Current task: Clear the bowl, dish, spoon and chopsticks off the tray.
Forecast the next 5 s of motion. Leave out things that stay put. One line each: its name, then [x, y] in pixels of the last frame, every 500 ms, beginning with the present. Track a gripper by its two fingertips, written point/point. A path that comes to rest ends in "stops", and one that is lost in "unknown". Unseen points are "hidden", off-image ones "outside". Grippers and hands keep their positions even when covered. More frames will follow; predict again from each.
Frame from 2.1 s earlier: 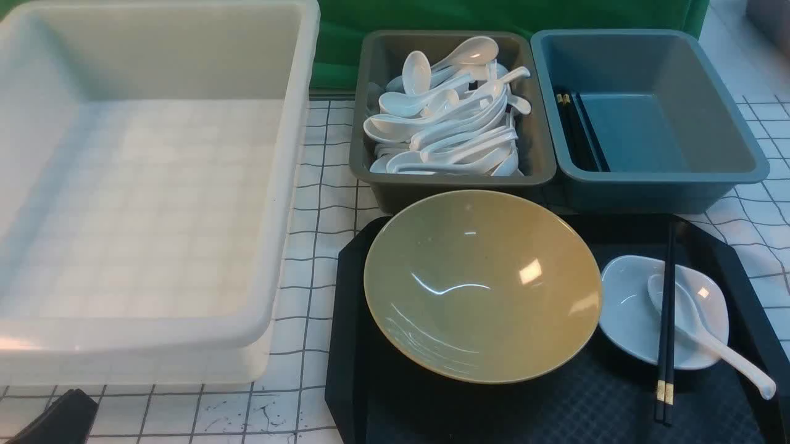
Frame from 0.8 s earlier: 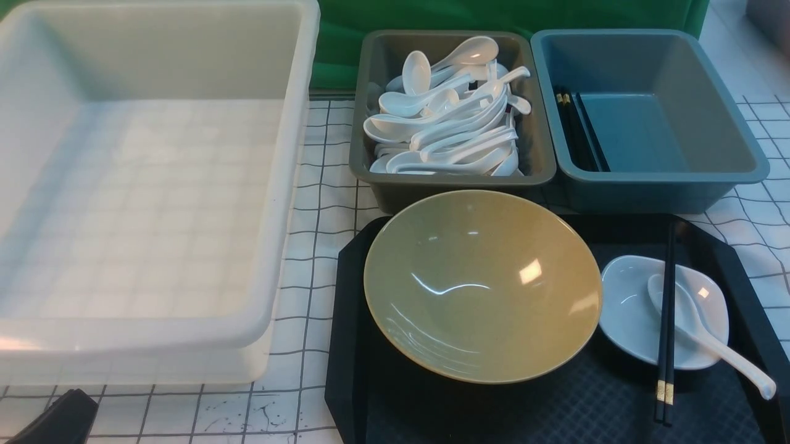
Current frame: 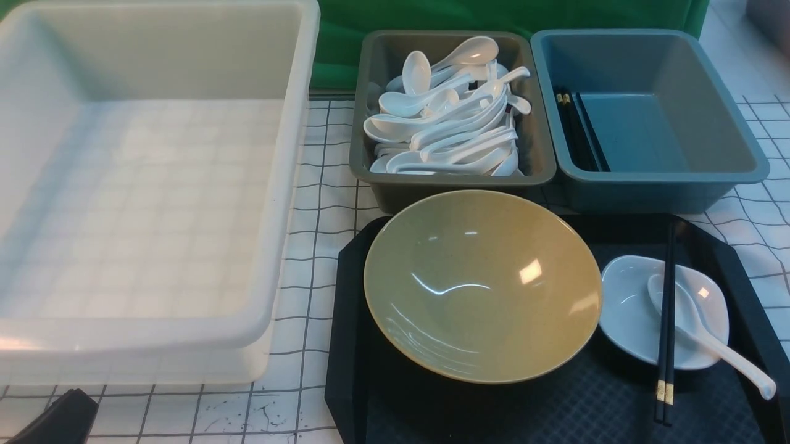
robot's left gripper: [81, 410]/[82, 410] [81, 409]/[81, 409] [85, 374]/[85, 374] [72, 357]/[72, 357] [46, 314]/[46, 314] [176, 330]/[177, 330] [259, 310]/[260, 310] [342, 321]/[343, 321] [358, 290]/[359, 290] [364, 291]/[364, 291] [364, 293]/[364, 293]

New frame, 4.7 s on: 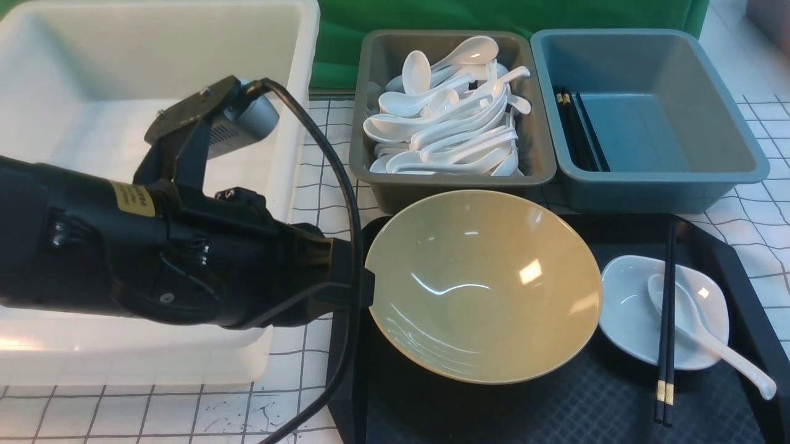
robot's left gripper: [364, 291]/[364, 291] [364, 294]/[364, 294] [364, 300]/[364, 300] [365, 302]/[365, 302] [379, 283]/[379, 283] [453, 338]/[453, 338] [508, 345]/[529, 368] [515, 323]/[543, 391] [487, 325]/[514, 382] [493, 344]/[512, 385] [492, 343]/[504, 373]

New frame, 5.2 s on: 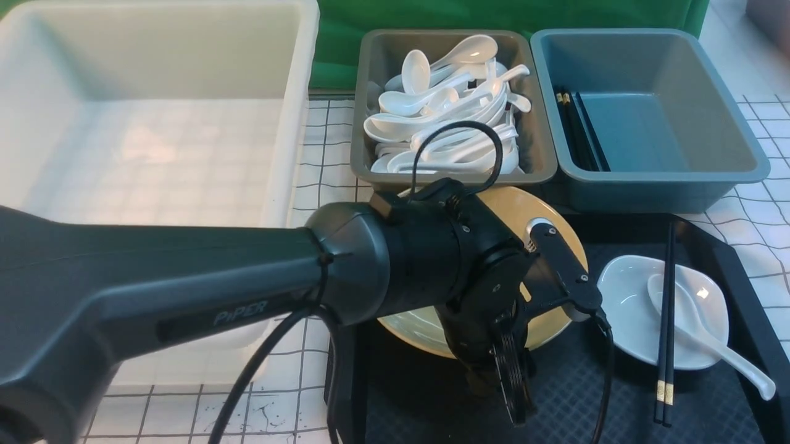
large tan bowl: [475, 271] [448, 274] [449, 245] [462, 201] [400, 181] [227, 196] [54, 212] [11, 210] [7, 220] [23, 239] [43, 241]
robot's left gripper: [493, 348]/[505, 379] [509, 336]/[510, 338] [518, 322]/[519, 324] [552, 315]/[553, 318] [496, 168]/[497, 170] [180, 100]/[182, 101] [118, 212]/[120, 213] [98, 209]/[99, 210] [103, 224]/[105, 225] [87, 227]/[119, 238] [84, 184]/[160, 200]

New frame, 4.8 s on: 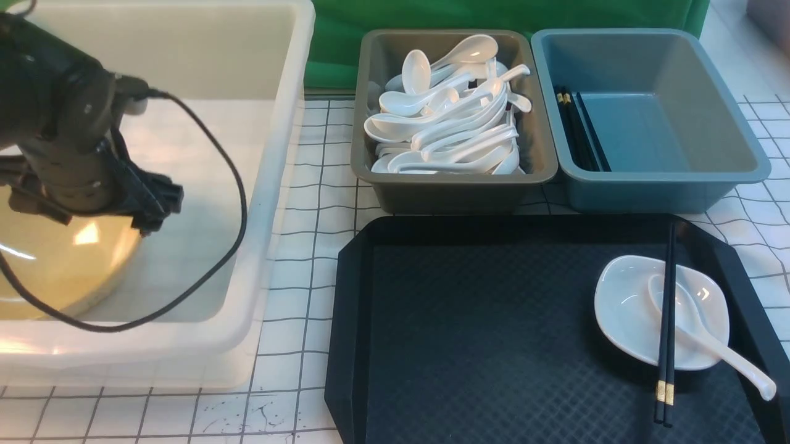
pair of black chopsticks: [668, 324] [668, 324] [668, 324] [668, 324] [668, 324] [668, 324] [658, 328] [667, 332] [700, 340] [667, 184] [636, 83]
robot's left gripper: [78, 208]/[143, 224] [156, 144]/[200, 150] [433, 175]/[433, 175] [280, 217]/[280, 217] [218, 227]/[218, 227] [231, 253]/[231, 253] [238, 269]/[238, 269] [238, 269]/[238, 269] [235, 267]/[236, 267] [223, 236]/[223, 236] [221, 229]/[221, 229]
robot's right gripper: outside outside outside [721, 238]/[733, 234] [671, 304]/[688, 301] [634, 304]/[669, 306] [623, 307]/[656, 310] [639, 312]/[648, 312] [669, 323]/[679, 321] [640, 180]/[649, 178] [618, 35]/[626, 35]

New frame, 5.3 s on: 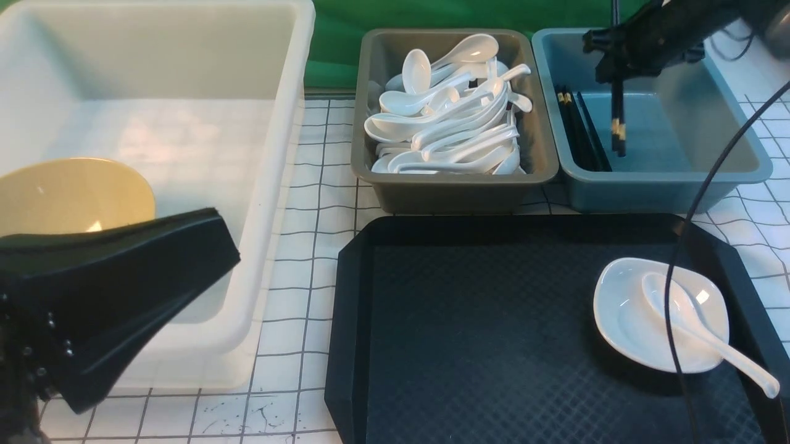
white soup spoon: [699, 327] [699, 327] [699, 327] [699, 327] [699, 327] [699, 327] [699, 327] [699, 327] [701, 327] [704, 328] [702, 310]
pair of black chopsticks: [617, 72] [600, 101] [601, 118] [602, 132] stops
robot's left gripper: [224, 235]/[224, 235] [227, 243]/[227, 243] [242, 296]/[242, 296] [247, 323]/[247, 324] [254, 363]/[254, 363] [254, 363]/[254, 363] [255, 363]/[255, 363] [259, 367]/[260, 368] stops
robot's right gripper: [606, 53]/[613, 54] [593, 82]/[608, 84] [588, 83]/[619, 86] outside [692, 52]/[698, 51] [684, 210]/[692, 208] [708, 236]/[720, 231] [704, 326]/[740, 309] [659, 304]/[695, 288] [657, 316]/[692, 299] [658, 308]/[684, 295]

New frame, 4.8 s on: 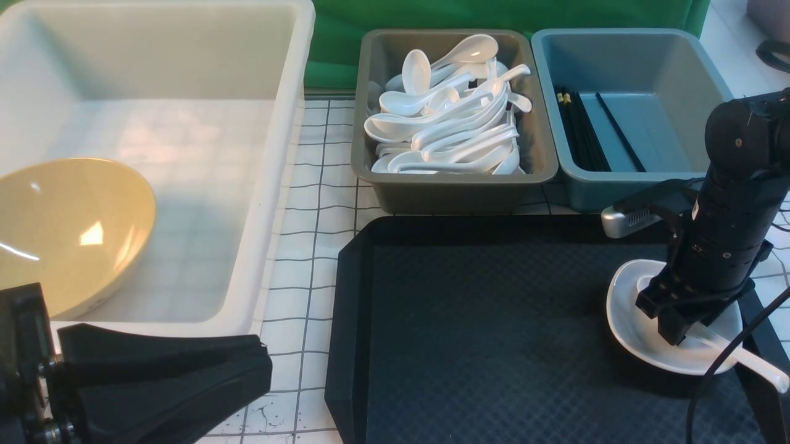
small white dish: [674, 317] [674, 317] [674, 317] [674, 317] [674, 317] [674, 317] [674, 317] [674, 317] [675, 317] [676, 299] [413, 160]
white soup spoon: [705, 328] [699, 290] [656, 237] [541, 154] [439, 85] [427, 104] stops
robot's left gripper: [262, 365]/[262, 365] [262, 365]/[262, 365] [251, 316]/[251, 316] [232, 260]/[232, 260] [218, 229]/[218, 230] [170, 168]/[170, 168] [189, 218]/[189, 218] [174, 279]/[174, 279] [177, 286]/[178, 286] [181, 301]/[182, 301] [107, 275]/[107, 275]
robot's right gripper: [659, 309]/[685, 297] [667, 297]/[693, 284] [576, 146]/[605, 135] [432, 16]/[457, 9] [420, 55]/[452, 44] [452, 35]/[485, 24] [569, 9]/[571, 8] [608, 307]/[631, 290] [583, 338]/[623, 305] [612, 326]/[625, 311] [473, 183]/[476, 178]

